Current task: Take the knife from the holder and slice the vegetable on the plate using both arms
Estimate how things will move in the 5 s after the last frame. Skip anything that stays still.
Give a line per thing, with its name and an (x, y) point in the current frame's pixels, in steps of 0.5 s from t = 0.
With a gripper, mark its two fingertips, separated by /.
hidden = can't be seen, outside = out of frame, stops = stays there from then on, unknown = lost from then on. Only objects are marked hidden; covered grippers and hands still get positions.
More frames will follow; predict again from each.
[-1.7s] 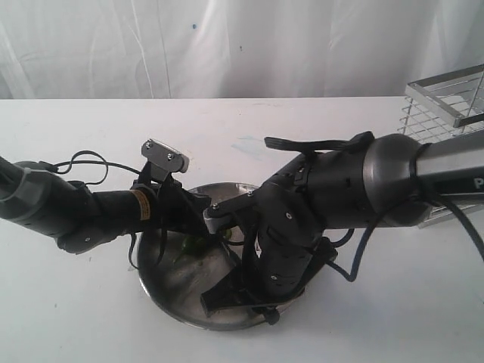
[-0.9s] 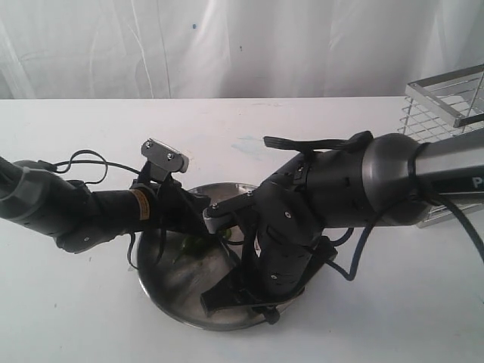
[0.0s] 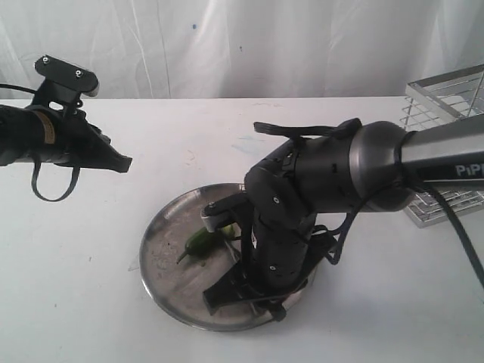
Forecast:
black knife: (242, 261) (247, 250) (248, 245) (244, 248) (240, 251) (235, 247) (232, 246) (231, 243) (232, 243) (233, 245) (236, 252)
robot's left gripper: (107, 142)/(109, 143) (108, 132)/(111, 132) (112, 126)/(115, 126) (143, 119)/(146, 120) (172, 165)/(174, 166) (189, 171)/(190, 172) (190, 176)/(192, 177) (190, 175)/(192, 176) (197, 174)/(198, 175) (206, 172)/(207, 173) (208, 199)/(210, 199)
robot's right gripper: (260, 309)/(274, 301) (271, 295)/(284, 287) (264, 270)/(277, 262) (285, 274)/(298, 265) (258, 289)/(272, 280) (258, 293)/(271, 285) (249, 287)/(262, 279) stops

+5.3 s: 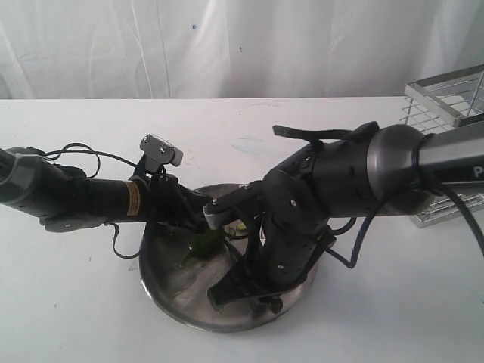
black knife: (238, 256) (238, 259) (242, 259) (250, 252) (253, 250) (254, 250) (255, 249) (255, 250) (255, 252) (263, 246) (267, 222)
small green cucumber: (206, 243) (203, 243) (203, 243) (208, 243) (212, 244) (213, 243) (215, 243) stops
round steel plate: (229, 257) (229, 257) (229, 257) (233, 257) (237, 258) (239, 257) (241, 257) stops
robot's left gripper: (208, 207)/(210, 208) (208, 206)/(210, 206) (208, 207)/(210, 208) (210, 208)/(211, 209) (216, 204)/(217, 205) (219, 172)/(220, 173) (203, 156)/(205, 156) (183, 129)/(185, 130) (175, 133)/(177, 133) stops
robot's right gripper: (256, 304)/(269, 296) (255, 308)/(268, 300) (264, 305)/(276, 297) (284, 292)/(294, 281) (288, 293)/(298, 282) (288, 293)/(298, 282) (286, 296)/(296, 286) (282, 297)/(293, 287) (279, 297)/(290, 288) (286, 288)/(298, 280) (290, 265)/(302, 256)

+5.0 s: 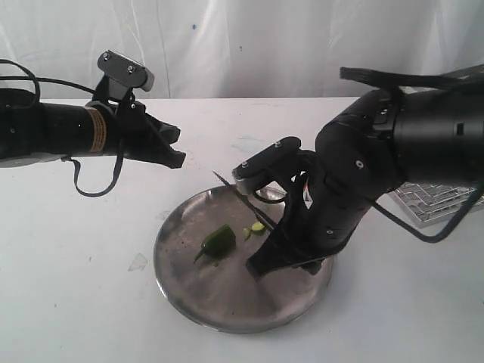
black knife: (267, 222) (262, 219) (262, 226) (258, 208) (270, 220) (271, 244) (252, 257) stops
robot's left gripper: (175, 133)/(177, 134) (122, 87)/(124, 88) (84, 105)/(87, 105) (128, 210)/(130, 211) (137, 202)/(139, 203) (137, 202)/(139, 203) (137, 202)/(139, 203) (139, 201)/(141, 201) (145, 188)/(148, 189) (148, 196)/(150, 196) (148, 194)/(150, 195)
robot's right gripper: (290, 265)/(302, 256) (299, 259)/(308, 246) (297, 265)/(307, 253) (294, 263)/(305, 251) (290, 258)/(301, 251) (289, 276)/(302, 267) (283, 273)/(303, 260) (422, 91)/(422, 91) outside outside outside

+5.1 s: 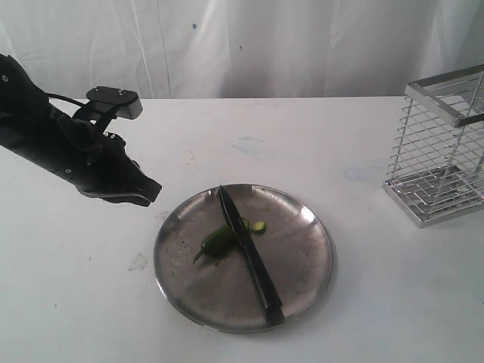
robot's left gripper: (148, 194)/(150, 195) (148, 194)/(150, 195) (148, 187)/(150, 187) (148, 186)/(151, 186) (104, 81)/(107, 81) outside outside outside outside outside outside

